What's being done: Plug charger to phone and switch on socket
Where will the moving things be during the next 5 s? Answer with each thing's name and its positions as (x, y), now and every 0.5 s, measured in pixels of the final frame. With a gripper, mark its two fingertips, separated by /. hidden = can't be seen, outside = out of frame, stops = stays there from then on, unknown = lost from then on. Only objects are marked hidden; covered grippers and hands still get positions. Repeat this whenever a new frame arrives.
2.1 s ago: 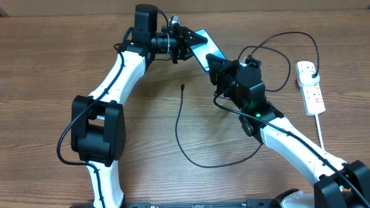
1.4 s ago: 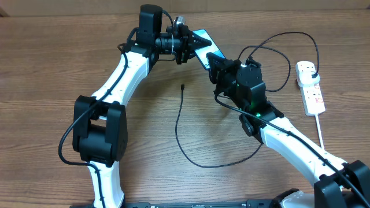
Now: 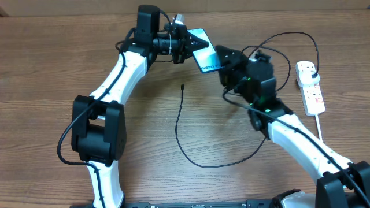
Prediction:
blue-screen Galaxy smartphone: (205, 51) (186, 48) (167, 46) (160, 45) (160, 45) (160, 46) (160, 46) (160, 46) (166, 48) (176, 50) (183, 42)
black charger cable plug: (183, 87) (183, 87) (183, 87) (183, 87) (183, 87) (183, 87) (184, 87) (200, 69) (212, 72) (203, 91) (198, 85)
robot's left gripper: (206, 44)/(206, 44) (168, 36)/(168, 36) (165, 38)/(165, 38) (165, 38)/(165, 38) (166, 38)/(166, 38) (166, 39)/(166, 39) (166, 39)/(166, 39) (166, 39)/(166, 39) (171, 40)/(171, 40) (183, 44)/(183, 44) (197, 31)/(197, 31)
robot's right gripper: (220, 48)/(220, 59) (230, 62)/(235, 70) (202, 72)/(211, 78) (185, 87)/(193, 91) (180, 89)/(185, 92) (180, 90)/(183, 92) (181, 91)/(182, 91) (197, 71)/(197, 71) (212, 72)/(212, 72) (201, 98)/(201, 98) (193, 95)/(193, 95)

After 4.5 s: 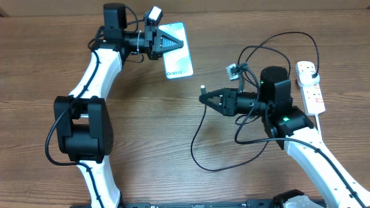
blue-screen Galaxy smartphone: (176, 50) (183, 42) (190, 36) (190, 35) (190, 34) (191, 33) (193, 33) (193, 34) (194, 35) stops
black charger cable plug: (203, 91) (198, 85) (195, 79) (197, 72) stops
robot's left gripper: (183, 44)/(183, 44) (197, 31)/(197, 31) (197, 29)/(197, 29) (198, 28)/(198, 28) (198, 27)/(198, 27) (198, 26)/(198, 26) (200, 27)/(200, 27) (200, 27)/(200, 27) (203, 29)/(203, 29) (203, 29)/(203, 29) (205, 31)/(205, 31)
robot's right gripper: (201, 98)/(201, 98) (193, 95)/(193, 95) (192, 87)/(192, 87) (194, 79)/(194, 79) stops

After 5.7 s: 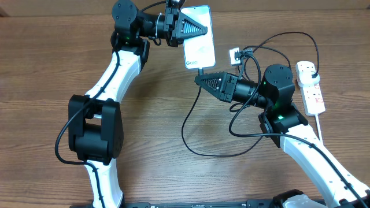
blue-screen Galaxy smartphone: (198, 37) (199, 41) (193, 53) (185, 71) (174, 87) (171, 91) (172, 95) (172, 99) (173, 102) stops
black charger cable plug: (201, 72) (200, 76) (196, 85) (190, 99) (177, 112) (175, 116) (175, 120) (175, 124) (175, 128) stops
robot's left gripper: (206, 31)/(206, 31) (209, 37)/(209, 37) (199, 47)/(199, 47) (189, 72)/(189, 72) (176, 82)/(176, 82) (174, 88)/(174, 88) (176, 94)/(176, 94) (174, 100)/(176, 100) (172, 101)/(177, 99) stops
robot's right gripper: (197, 78)/(198, 78) (198, 80)/(201, 80) (201, 89)/(207, 91) (202, 99)/(212, 102) (202, 101)/(213, 104) stops

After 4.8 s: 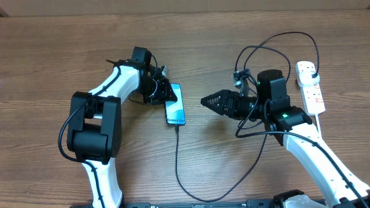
robot's left gripper: (171, 101)/(176, 99) (169, 101)/(175, 99) (164, 101)/(173, 99) (157, 100)/(166, 98) (137, 70)/(149, 67) (120, 52)/(150, 45) stops
robot's right gripper: (203, 102)/(214, 105) (203, 102)/(214, 105) (203, 102)/(214, 105) (203, 103)/(213, 105) (234, 97)/(244, 100) (308, 83)/(308, 83) (355, 87)/(355, 87) (354, 86)/(354, 86) (337, 85)/(337, 85) (320, 82)/(320, 82) (318, 85)/(318, 85)

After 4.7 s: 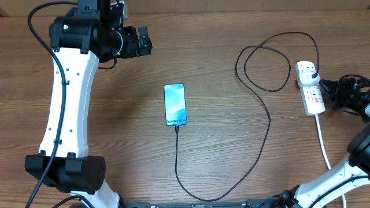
robot's right gripper: (320, 82)/(320, 82) (318, 85)/(318, 85) (316, 86)/(316, 86) (314, 87)/(314, 87) (329, 90)/(329, 90) outside (300, 62)/(300, 62) (258, 88)/(290, 89) (260, 85)/(293, 85) (267, 99)/(299, 98) (260, 118)/(289, 116)

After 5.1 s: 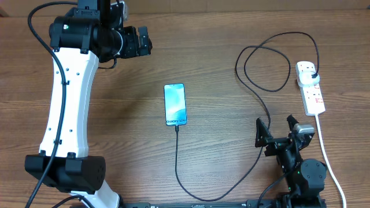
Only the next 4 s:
robot's left gripper: (120, 52)/(150, 45) (120, 52)/(150, 45) (120, 52)/(150, 46) (104, 71)/(136, 71) (98, 108)/(131, 110) (104, 119)/(135, 122) stops

